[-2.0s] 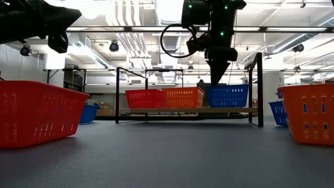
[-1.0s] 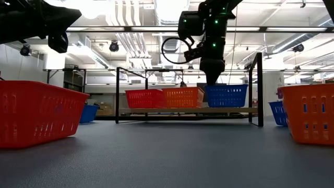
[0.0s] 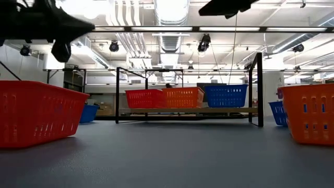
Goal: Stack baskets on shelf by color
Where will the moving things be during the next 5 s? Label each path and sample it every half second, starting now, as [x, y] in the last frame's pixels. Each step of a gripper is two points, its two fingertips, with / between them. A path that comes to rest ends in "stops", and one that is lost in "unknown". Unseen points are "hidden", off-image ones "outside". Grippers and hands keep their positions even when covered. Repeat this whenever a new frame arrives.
blue plastic basket: [77, 114] [77, 114] [77, 114] [77, 114] [76, 110] [71, 88] [80, 68] [124, 92] [141, 103] [141, 108] [141, 112]
robot's left gripper: [95, 31]/[95, 31] [61, 87]/[61, 87] [74, 91]/[74, 91] [80, 99]/[75, 103] [77, 105]/[76, 107] [73, 76]/[73, 76] [79, 40]/[79, 40] [125, 78]/[125, 78] [124, 93]/[120, 95] [131, 55]/[126, 59] [127, 3]/[126, 6]
robot's right gripper: [201, 12]/[201, 12] [208, 3]/[208, 3] [208, 3]/[208, 3] [209, 4]/[209, 4] [209, 4]/[209, 4] [209, 4]/[209, 4] [209, 2]/[209, 2] [213, 1]/[211, 2] [210, 14]/[206, 18] [204, 25]/[201, 30] [174, 53]/[171, 54]

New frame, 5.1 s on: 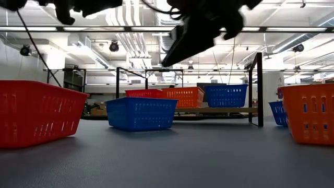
blue plastic basket: [141, 113] [142, 113] [144, 104] [157, 63] [201, 43] [225, 64] [225, 75] [225, 75] [225, 77] [225, 83] [225, 93]
robot's left gripper: outside [109, 0]/[109, 3] outside/[107, 1] [107, 2]/[107, 4] stops
robot's right gripper: [170, 62]/[167, 63] [155, 95]/[152, 95] [153, 107]/[152, 107] [153, 49]/[153, 49] [196, 36]/[196, 36] [220, 57]/[220, 57] [220, 70]/[220, 70] [220, 70]/[220, 70] [220, 72]/[220, 72] [220, 75]/[220, 74] [210, 56]/[210, 57]

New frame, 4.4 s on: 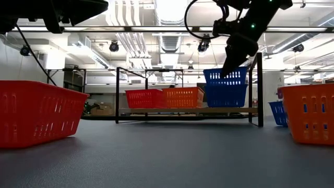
blue plastic basket: [225, 80] [225, 93] stops
red plastic basket: [32, 113] [32, 113] [32, 113] [32, 113] [32, 113] [32, 113] [32, 113] [34, 113] [36, 112] [62, 87] [109, 58]
robot's left gripper: [107, 3]/[107, 4] [107, 2]/[107, 4] outside outside [124, 31]/[123, 24] outside outside outside outside [14, 74]/[14, 74] [147, 33]/[147, 33]
robot's right gripper: [220, 75]/[220, 75] [215, 62]/[216, 62] [197, 32]/[197, 32] [200, 30]/[200, 30] [207, 14]/[207, 14] [209, 18]/[209, 18] [209, 18]/[209, 18] [209, 20]/[209, 20] [209, 21]/[209, 21] [211, 24]/[211, 24] [223, 26]/[223, 26]

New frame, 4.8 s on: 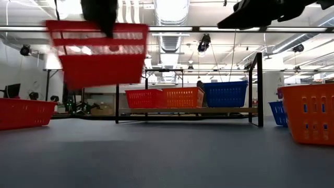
red plastic basket: [99, 54] [123, 64] [148, 73] [151, 77] [150, 80] [148, 83] [147, 85] [146, 87] stops
robot's left gripper: [111, 39]/[111, 39] [164, 41]/[164, 41] [163, 62]/[163, 62] [162, 71]/[162, 71] [161, 72]/[161, 72] [160, 73]/[161, 73] [161, 67]/[165, 65] [136, 54]/[134, 54] [143, 73]/[142, 74] [146, 72]/[145, 74] [148, 75]/[148, 77]
robot's right gripper: [219, 24]/[219, 24] [226, 30]/[226, 30] [227, 32]/[227, 32] [227, 32]/[227, 32] [227, 32]/[227, 32] [227, 32]/[227, 32] stops

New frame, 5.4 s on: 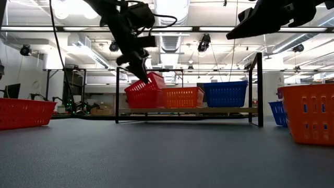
red plastic basket: [146, 87] [146, 80] [146, 70] [146, 74] [144, 82] [144, 86] [143, 93] [142, 96] stops
robot's left gripper: [147, 80]/[147, 81] [142, 76]/[142, 76] [147, 60]/[147, 60] [147, 69]/[147, 69] [143, 77]/[143, 77] [143, 82]/[143, 82] [144, 81]/[141, 82] [139, 62]/[136, 64] [88, 60]/[88, 60] [13, 70]/[3, 70] outside

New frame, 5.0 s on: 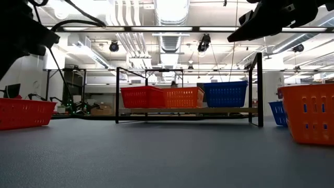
orange plastic basket: hidden hidden hidden hidden hidden hidden [129, 27] [163, 47] [178, 68] [183, 75] [182, 75]
robot's left gripper: outside outside outside outside outside outside outside [165, 42]/[165, 42] [171, 66]/[171, 66] [176, 71]/[176, 71] [176, 72]/[176, 72]
robot's right gripper: [229, 37]/[229, 37] [231, 42]/[231, 42] [232, 45]/[232, 45] [233, 45]/[233, 45] [233, 45]/[233, 45] [234, 49]/[234, 49] [233, 44]/[233, 44] [237, 40]/[237, 40] [247, 33]/[247, 33] [247, 36]/[247, 36] [247, 36]/[247, 36]

